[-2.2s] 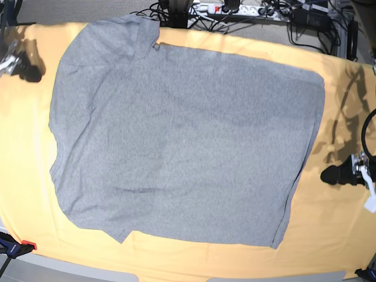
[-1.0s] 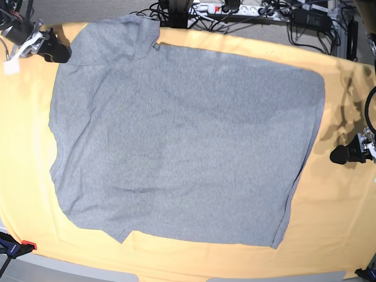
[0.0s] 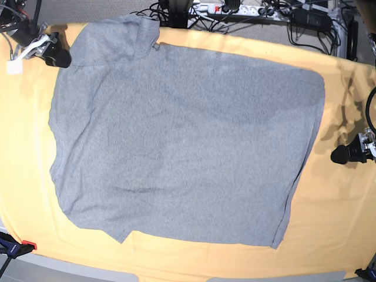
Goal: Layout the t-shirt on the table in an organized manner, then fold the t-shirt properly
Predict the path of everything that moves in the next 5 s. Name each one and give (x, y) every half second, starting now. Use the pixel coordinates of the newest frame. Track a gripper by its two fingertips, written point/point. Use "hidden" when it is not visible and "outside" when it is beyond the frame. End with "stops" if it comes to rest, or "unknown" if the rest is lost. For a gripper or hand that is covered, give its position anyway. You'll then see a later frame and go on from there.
grey t-shirt: (174, 137) (174, 137) (172, 136) (168, 134) (167, 133) (167, 133) (167, 133) (167, 133) (167, 133) (167, 134) (164, 136)
robot's left gripper: (343, 159)/(334, 161) (342, 159)/(334, 161) (331, 164)/(322, 165) (328, 151)/(319, 152) (305, 112)/(295, 109) (323, 103)/(309, 90) (329, 93)/(315, 86) (338, 88)/(323, 85) (319, 78)/(305, 75) (297, 81)/(284, 75) (296, 97)/(296, 97)
robot's right gripper: (69, 62)/(61, 62) (80, 64)/(79, 64) (67, 67)/(66, 67) (55, 70)/(54, 71) stops

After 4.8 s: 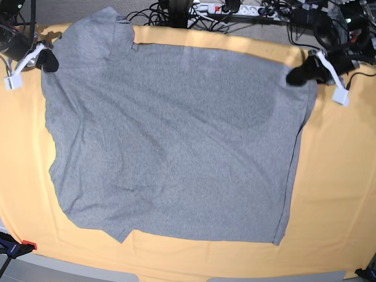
grey t-shirt: (166, 134) (161, 138) (163, 135) (163, 136) (160, 149) (158, 155) (158, 166) (161, 173) stops
robot's left gripper: (293, 85)/(293, 85) (296, 102)/(296, 102) (294, 80)/(293, 80) (293, 84)/(292, 83) (304, 126)/(304, 125) (299, 139)/(298, 138) (293, 161)/(292, 160) (306, 179)/(305, 179) (309, 184)/(296, 179) (310, 174)/(295, 164) (309, 174)/(294, 165)
robot's right gripper: (55, 72)/(53, 73) (46, 76)/(44, 76) (47, 76)/(46, 76) (47, 76)/(46, 76) (44, 101)/(42, 101) (47, 113)/(46, 113) (40, 129)/(39, 129) (61, 138)/(60, 139) (51, 147)/(36, 149) (39, 129)/(28, 132) (76, 99)/(66, 100)

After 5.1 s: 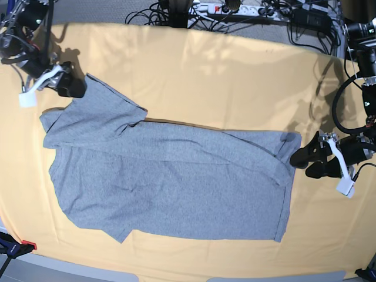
grey t-shirt: (160, 173) (162, 175) (164, 177) (165, 179) stops
robot's right gripper: (81, 98)/(72, 99) (94, 99)/(85, 100) (79, 128)/(78, 128) (100, 184)/(99, 185) (97, 209)/(97, 209) (76, 220)/(76, 220) (113, 209)/(96, 212) (111, 185)/(92, 186) (120, 188)/(119, 188) (109, 234)/(108, 234) (89, 230)/(88, 230)

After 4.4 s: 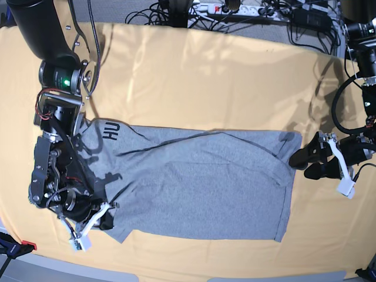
robot's left gripper: (308, 175)/(294, 166) (308, 175)/(293, 166) (308, 175)/(294, 166) (332, 175)/(318, 168) (335, 174)/(322, 167) (335, 174)/(322, 167) (336, 174)/(323, 167) (335, 174)/(323, 167) (338, 163)/(323, 158) (325, 145)/(308, 145) (305, 146)/(287, 147)
robot's right gripper: (113, 229)/(112, 230) (90, 231)/(89, 230) (88, 231)/(72, 228) (88, 214)/(74, 216) (47, 184)/(41, 184) (41, 128)/(33, 129) (56, 121)/(46, 119) (54, 126)/(43, 123) (51, 122)/(50, 122) (51, 122)/(50, 122) (47, 122)/(46, 122)

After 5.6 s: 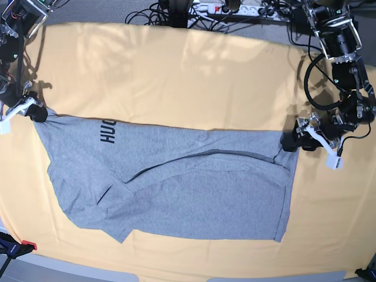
grey t-shirt: (164, 179) (165, 178) (166, 174) (166, 161) (165, 143) (168, 132) (169, 123) stops
robot's left gripper: (305, 147)/(287, 147) (286, 146)/(284, 146) (300, 156)/(299, 155) (303, 143)/(302, 142) (309, 117)/(308, 117) (314, 102)/(313, 101) (315, 88)/(314, 87) (324, 101)/(315, 94) (372, 155)/(361, 152) (365, 179)/(353, 185) (333, 195)/(319, 201)
robot's right gripper: (44, 123)/(43, 123) (44, 123)/(43, 123) (38, 121)/(36, 120) (36, 107)/(35, 107) (41, 73)/(39, 74) (43, 60)/(42, 61) (42, 53)/(40, 54) (43, 54)/(34, 58) (14, 80)/(5, 83) (11, 94)/(2, 97) (11, 95)/(2, 97)

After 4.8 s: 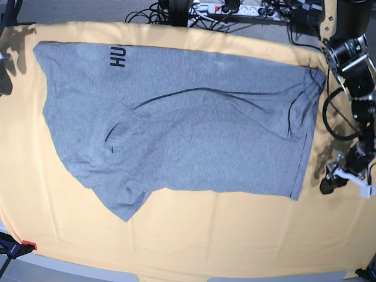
grey t-shirt: (170, 122) (170, 122) (170, 122) (170, 122) (170, 122) (170, 122) (171, 124) (172, 135) (174, 146) (176, 150) (173, 143)
robot's left gripper: (339, 184)/(326, 190) (317, 191)/(301, 197) (298, 189)/(284, 191) (300, 188)/(298, 188) (298, 187)/(297, 187) (297, 187)/(296, 187) (297, 187)/(296, 187) (297, 189)/(296, 189) (311, 223)/(310, 224) (292, 212)/(291, 212) (295, 204)/(295, 204)
robot's right gripper: (11, 95)/(2, 97) (11, 95)/(2, 97) (11, 95)/(2, 97) (8, 104)/outside (54, 161)/(39, 165) (69, 179)/(61, 173) (84, 175)/(75, 170) (80, 177)/(78, 177) (74, 207)/(72, 207) (75, 198)/(74, 198) (75, 179)/(73, 180)

